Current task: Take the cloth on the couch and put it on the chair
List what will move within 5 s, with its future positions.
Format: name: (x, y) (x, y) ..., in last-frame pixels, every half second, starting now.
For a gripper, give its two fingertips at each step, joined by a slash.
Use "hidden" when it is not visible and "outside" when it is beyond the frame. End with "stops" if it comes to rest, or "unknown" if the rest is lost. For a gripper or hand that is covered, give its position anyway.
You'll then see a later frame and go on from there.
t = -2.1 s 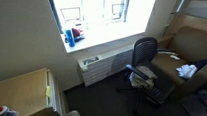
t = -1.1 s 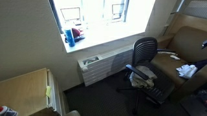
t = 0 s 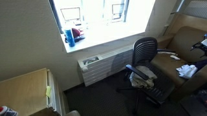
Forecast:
gripper: (200, 57)/(191, 51) (199, 57)/(190, 51) (196, 61)/(187, 55) (195, 60)/(187, 54) (190, 60)/(184, 54) (195, 66)/(191, 60) (196, 69)/(192, 63) (197, 71)/(194, 66) (193, 69)/(191, 64) (194, 71)/(194, 67) (192, 74)/(192, 70)

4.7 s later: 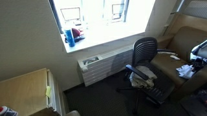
white cloth: (187, 71) (187, 71) (187, 71) (187, 71) (186, 72) (185, 69) (183, 65) (180, 54) (187, 43) (193, 33) (197, 44)
gripper: (193, 71)/(193, 67) (192, 74)/(192, 70) (191, 76)/(191, 72) (190, 77)/(191, 72) (190, 76)/(191, 73) (189, 72)/(189, 72) (186, 55)/(186, 55) (188, 45)/(188, 45) (197, 29)/(197, 29) outside outside

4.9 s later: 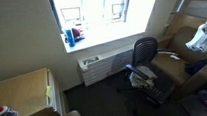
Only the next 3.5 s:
white cloth: (199, 40) (193, 55) (184, 67) (176, 67) (173, 68) (164, 62) (154, 67) (144, 77)
gripper: outside outside (194, 51)/(194, 51) (182, 51)/(182, 51) (181, 52)/(181, 52) (173, 49)/(173, 49) (168, 39)/(166, 37) (168, 39)/(166, 37)

